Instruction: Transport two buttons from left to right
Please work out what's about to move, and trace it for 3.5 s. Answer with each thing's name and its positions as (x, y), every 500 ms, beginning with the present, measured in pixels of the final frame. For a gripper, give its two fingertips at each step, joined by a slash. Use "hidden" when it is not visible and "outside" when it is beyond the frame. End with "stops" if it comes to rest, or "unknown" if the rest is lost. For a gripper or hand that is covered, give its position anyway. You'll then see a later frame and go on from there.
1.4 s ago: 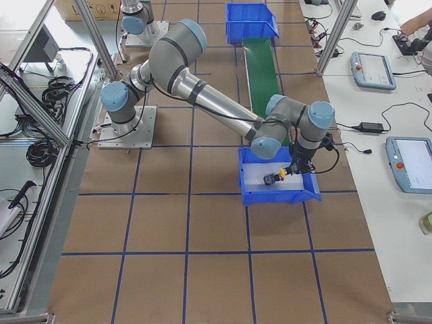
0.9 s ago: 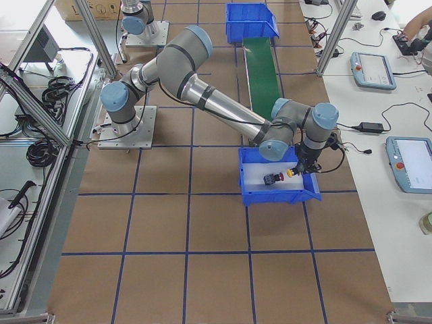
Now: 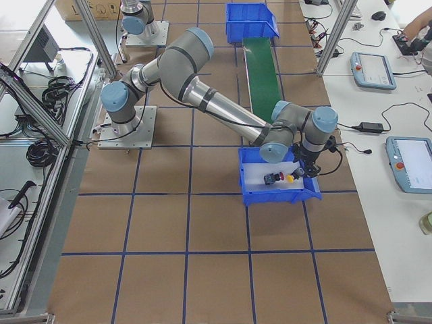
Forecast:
robot's right gripper: (297, 162)/(307, 176) (295, 145)/(306, 161) (286, 99)/(295, 114) (262, 56)/(266, 69) (245, 42)/(247, 54) (238, 47)/(241, 59) stops

